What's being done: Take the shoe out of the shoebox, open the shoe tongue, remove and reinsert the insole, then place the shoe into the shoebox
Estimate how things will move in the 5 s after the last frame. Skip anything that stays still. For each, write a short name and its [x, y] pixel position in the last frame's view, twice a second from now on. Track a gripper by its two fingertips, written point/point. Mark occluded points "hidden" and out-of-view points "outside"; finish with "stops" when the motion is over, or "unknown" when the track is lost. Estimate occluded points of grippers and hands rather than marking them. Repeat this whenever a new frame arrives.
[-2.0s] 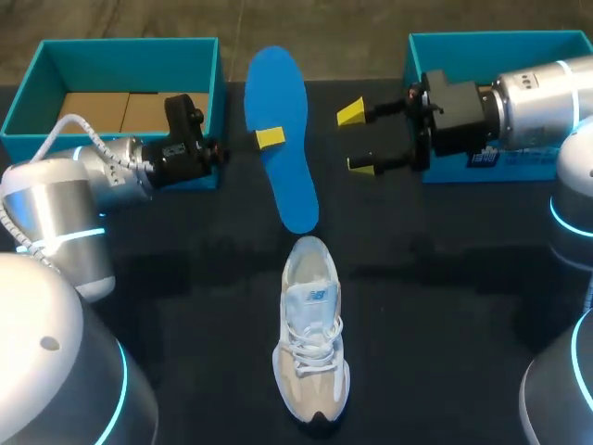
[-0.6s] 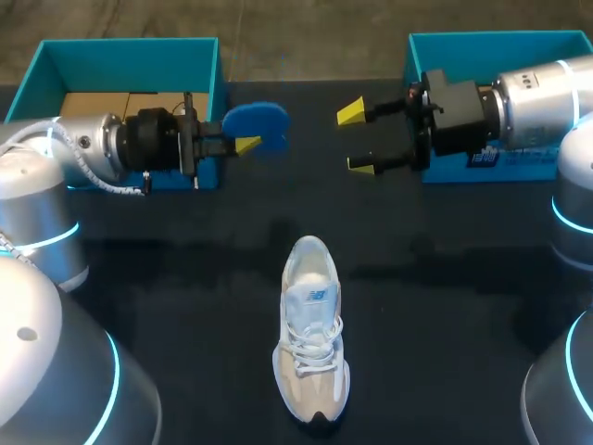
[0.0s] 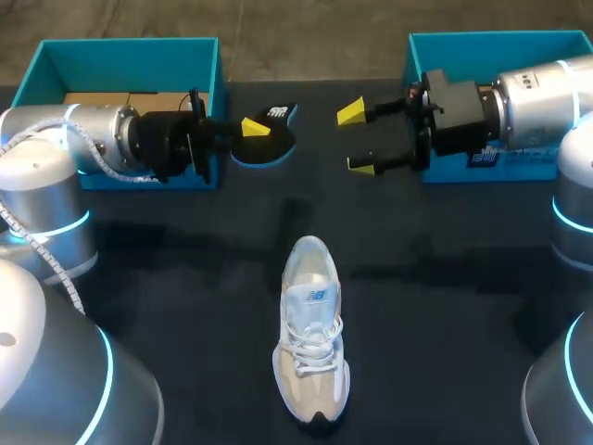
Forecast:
black and blue insole: [265, 137] [271, 140] [287, 143] [301, 143] [307, 144] [307, 144] [307, 143] [307, 142] [311, 142] [316, 142] [318, 144]
robot's left gripper: [268, 134]/[269, 137] [274, 136]/[274, 139] [288, 139]/[288, 141] [301, 136]/[302, 139] [306, 137]/[306, 139] [307, 137]/[307, 139] [306, 136]/[307, 138] [305, 135]/[305, 138] [304, 135]/[305, 142] [274, 122]/[269, 163] [256, 125]/[234, 170]
robot's right gripper: [338, 122]/[348, 162] [338, 122]/[347, 162] [333, 131]/[342, 169] [321, 137]/[331, 172] [310, 144]/[318, 169] [310, 149]/[315, 163] [307, 152]/[310, 160] [304, 152]/[307, 161] [305, 156]/[305, 157] [315, 157]/[315, 158] [319, 160]/[319, 161]

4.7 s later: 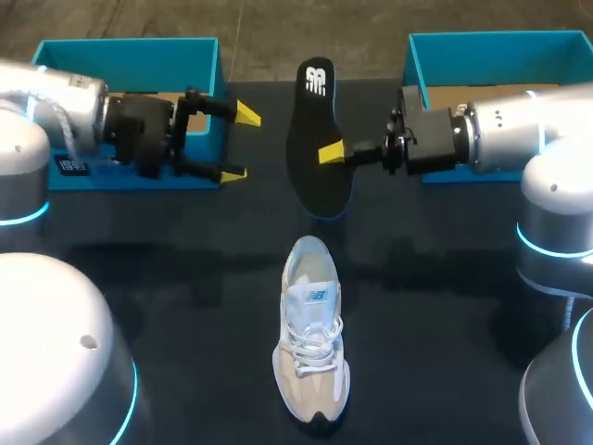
black and blue insole: [318, 142] [318, 146] [319, 149] [318, 158] [317, 167] [315, 175] [309, 183] [305, 190] [306, 195] [305, 200] [296, 201]
robot's left gripper: [259, 123]/[246, 170] [257, 126]/[232, 170] [250, 163]/[219, 211] [250, 169]/[220, 219] [249, 202]/[229, 251] [254, 209]/[237, 255] [249, 223]/[233, 267] [254, 226]/[238, 268] [256, 228]/[240, 270] [257, 238]/[240, 280] [257, 240]/[241, 281]
robot's right gripper: [319, 159]/[320, 160] [319, 161]/[319, 162] [320, 171]/[321, 171] [321, 176]/[321, 176] [317, 196]/[317, 196] [316, 198]/[317, 198] [311, 210]/[311, 210] [303, 218]/[303, 217] [305, 224]/[305, 224] [303, 232]/[303, 231] [295, 231]/[296, 231]

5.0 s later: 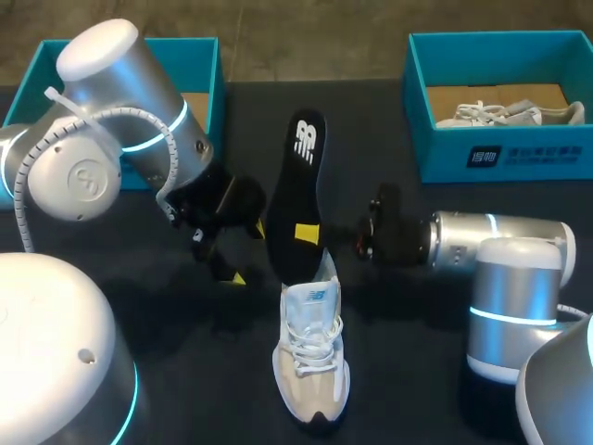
black and blue insole: [296, 201] [300, 209] [304, 217] [308, 219] [310, 213] [312, 207] [313, 212] [315, 219] [317, 227] [313, 239] [315, 248]
robot's left gripper: [257, 240]/[241, 281] [258, 240]/[241, 281] [258, 240]/[241, 281] [258, 240]/[241, 281] [258, 240]/[241, 281] [258, 240]/[241, 281] [258, 240]/[241, 281] [261, 244]/[246, 287] [262, 249]/[249, 292] stops
robot's right gripper: [295, 231]/[296, 231] [298, 241]/[298, 240] [301, 245]/[302, 244] [301, 239]/[301, 239] [302, 229]/[302, 228] [308, 230]/[308, 229] [309, 238]/[309, 238] [311, 244]/[311, 244] [315, 251]/[315, 251] [311, 262]/[312, 262] [314, 273]/[314, 272]

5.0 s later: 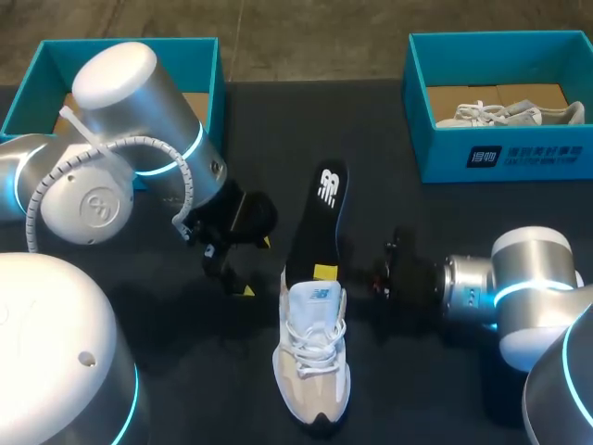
black and blue insole: [315, 248] [313, 255] [309, 256] [305, 253] [305, 251] [305, 250] [307, 256] [311, 268] [313, 279] stops
robot's right gripper: [314, 273]/[314, 272] [310, 282]/[310, 282] [310, 285]/[310, 282] [306, 277]/[306, 272] [304, 268]/[305, 263] [294, 256]/[295, 250] [295, 253]/[295, 252] [299, 265]/[299, 264] [301, 277]/[301, 276] [297, 279]/[298, 277] [290, 264]/[292, 260]

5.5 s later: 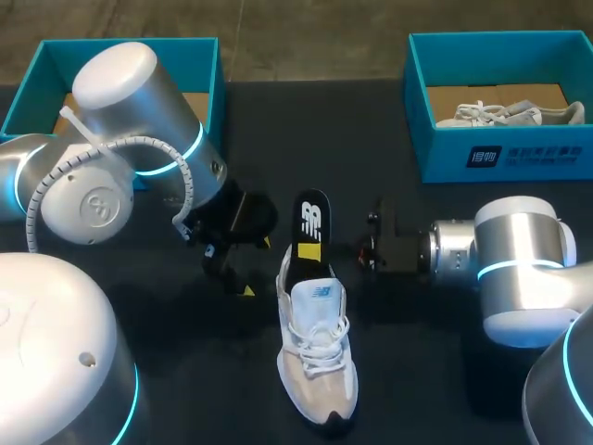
black and blue insole: [313, 280] [313, 293] [313, 303] [312, 304] [313, 307] [315, 319] [314, 320] [315, 320] [315, 326] stops
robot's right gripper: [298, 251]/[298, 250] [297, 267]/[297, 267] [296, 281]/[296, 281] [292, 267]/[294, 263] [296, 262]/[296, 261] [296, 282]/[297, 281] [291, 275]/[293, 272] [295, 262]/[296, 261] [297, 276]/[297, 276] [292, 284]/[293, 282] [290, 270]/[293, 266]

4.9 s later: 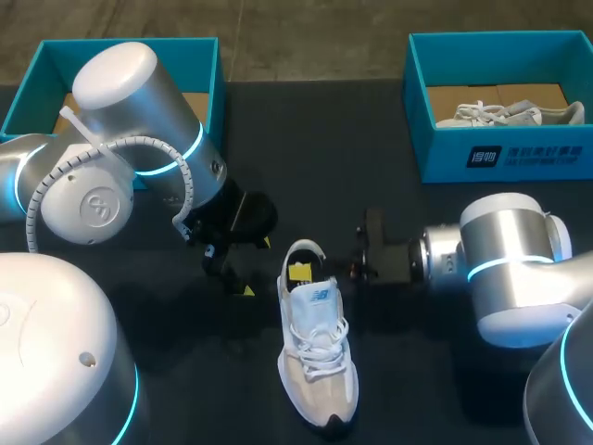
robot's left gripper: [263, 249]/[250, 292] [263, 249]/[250, 292] [263, 249]/[250, 292] [263, 249]/[250, 292] [263, 249]/[250, 292] [263, 249]/[250, 292] [264, 249]/[249, 292] [237, 240]/[213, 283] [191, 233]/[165, 277] [163, 215]/[131, 257] [151, 203]/[122, 245]
robot's right gripper: [289, 274]/[292, 269] [300, 266]/[300, 266] [288, 281]/[289, 281] [287, 274]/[294, 264] [293, 253]/[302, 239] [315, 247]/[317, 245] [321, 248]/[321, 248] [296, 255]/[296, 255] [287, 258]/[287, 258] [298, 265]/[298, 265] [291, 264]/[291, 264]

